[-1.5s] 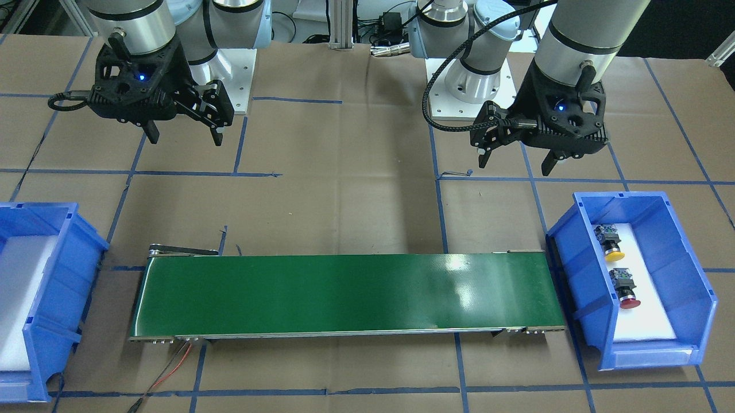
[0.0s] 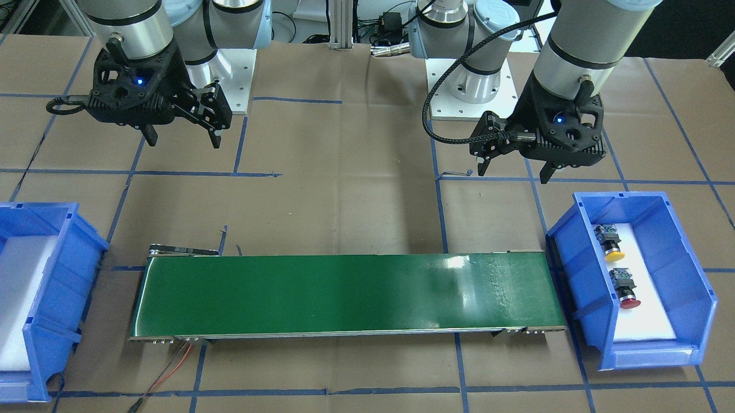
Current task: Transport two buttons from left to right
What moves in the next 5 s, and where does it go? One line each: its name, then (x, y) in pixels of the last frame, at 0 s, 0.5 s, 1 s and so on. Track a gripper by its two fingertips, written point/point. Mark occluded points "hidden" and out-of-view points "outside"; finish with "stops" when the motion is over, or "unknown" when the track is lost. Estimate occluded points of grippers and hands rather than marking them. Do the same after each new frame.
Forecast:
yellow push button: (610, 242) (610, 242) (610, 242) (610, 242) (610, 242) (610, 242) (610, 242) (610, 242) (610, 242) (616, 240) (634, 232)
robot's left gripper: (539, 179)/(483, 172) (569, 188)/(513, 183) (688, 195)/(641, 196) (695, 209)/(653, 212) (667, 225)/(626, 227) (657, 235)/(617, 234) (641, 249)/(602, 246) (634, 253)/(596, 250) (628, 255)/(595, 252) (615, 255)/(601, 254) (637, 247)/(623, 246)

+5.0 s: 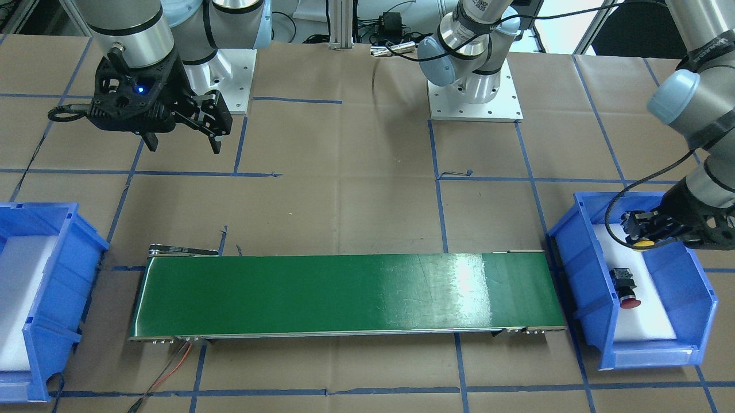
yellow push button: (639, 229) (599, 244) (559, 258) (519, 272) (504, 277) (499, 282) (495, 286) (485, 286) (474, 286) (463, 286) (452, 286)
robot's left gripper: (642, 244)/(628, 243) (683, 238)/(666, 237) (614, 277)/(596, 277) (527, 284)/(511, 285) (506, 288)/(491, 289) (511, 294)/(495, 295) (517, 295)/(491, 297) (551, 276)/(503, 281) (605, 243)/(551, 244) (686, 237)/(634, 235) (705, 230)/(658, 228)

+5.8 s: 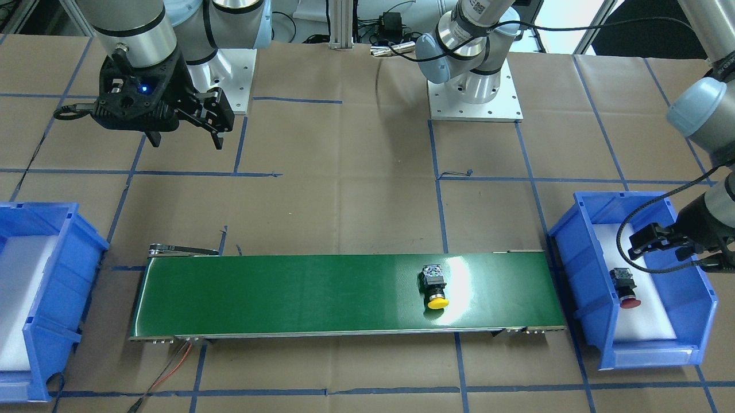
yellow push button: (434, 287) (422, 287) (410, 287) (399, 288) (386, 288) (373, 288) (360, 288) (348, 289) (336, 289) (323, 289) (310, 289)
red push button: (625, 288) (625, 288) (625, 288) (625, 288) (633, 286) (642, 283) (627, 282) (587, 281) (546, 280) (521, 282) (515, 285)
robot's left gripper: (675, 257)/(632, 256) (656, 268)/(615, 267) (646, 275)/(606, 274) (644, 281)/(607, 280) (635, 286)/(613, 286) (638, 287)/(619, 286) (671, 273)/(651, 272) (645, 274)/(623, 273) (559, 279)/(537, 279) (528, 281)/(508, 281) (524, 281)/(505, 281)

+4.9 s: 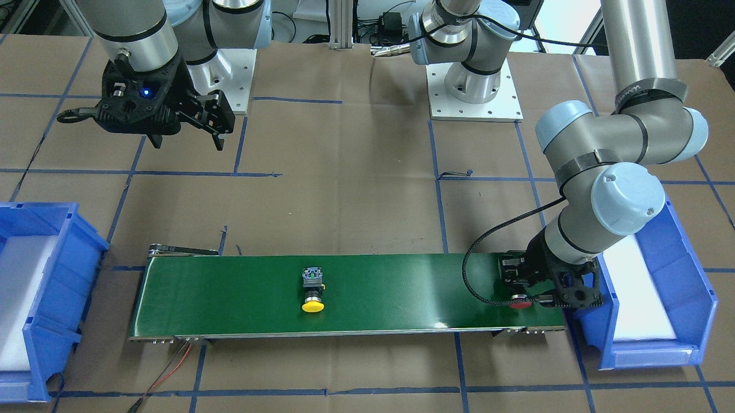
yellow push button: (312, 289) (299, 289) (287, 290) (275, 290) (263, 290) (250, 290) (239, 291) (228, 291) (211, 287) (131, 260) (81, 248)
red push button: (516, 285) (513, 285) (503, 285) (491, 285) (480, 285) (468, 286) (457, 286) (445, 286) (432, 287) (421, 287) (410, 287)
robot's left gripper: (525, 282)/(506, 282) (523, 279)/(503, 279) (544, 278)/(501, 279) (564, 253)/(516, 255) (549, 185)/(497, 185) (540, 163)/(487, 164) stops
robot's right gripper: (219, 147)/(162, 145) (219, 176)/(162, 174) (218, 207)/(158, 206) (221, 246)/(162, 246) (234, 288)/(180, 289) (244, 296)/(193, 297) (255, 288)/(207, 288) (253, 283)/(207, 283) (229, 277)/(207, 277) (186, 257)/(163, 255) (38, 226)/(13, 223)

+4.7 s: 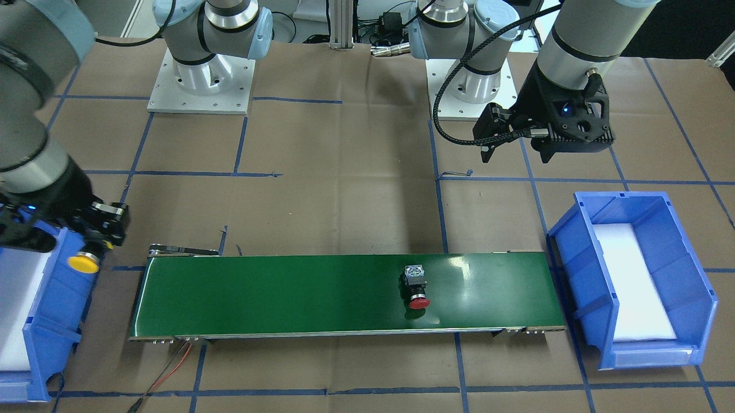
yellow push button: (92, 247) (71, 250) (50, 253) (29, 257) (34, 263) stops
red push button: (416, 287) (405, 287) (394, 288) (383, 288) (373, 288) (362, 288) (352, 288) (340, 288) (329, 289) (318, 289) (307, 289)
robot's right gripper: (122, 241)/(98, 238) (1, 224)/outside (14, 245)/outside (42, 251)/(22, 250) (51, 257)/(32, 257) (58, 258)/(18, 258) (22, 252)/outside outside (67, 231)/(4, 231) (160, 218)/(103, 214) (191, 220)/(135, 219)

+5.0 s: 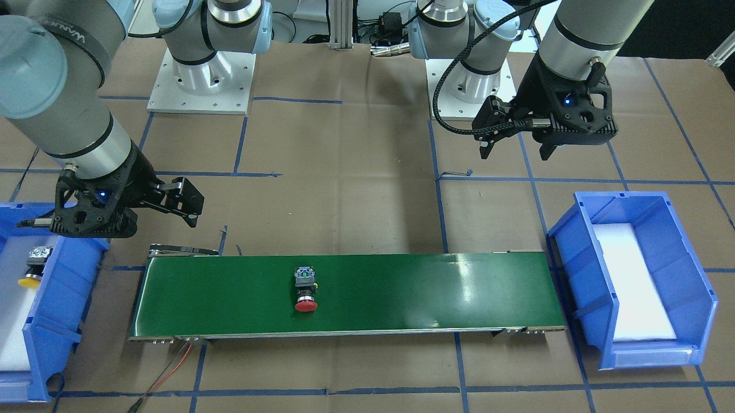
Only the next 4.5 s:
red push button: (305, 289) (294, 289) (282, 289) (271, 289) (259, 290) (248, 290) (237, 290) (221, 289) (191, 285) (160, 282)
robot's right gripper: (192, 221)/(135, 220) (194, 238)/(138, 238) (197, 251)/(143, 251) (209, 258)/(157, 258) (232, 263)/(181, 262) (241, 271)/(192, 269) (242, 282)/(194, 280) (246, 287)/(200, 285) (231, 283)/(209, 283) (194, 276)/(171, 274)

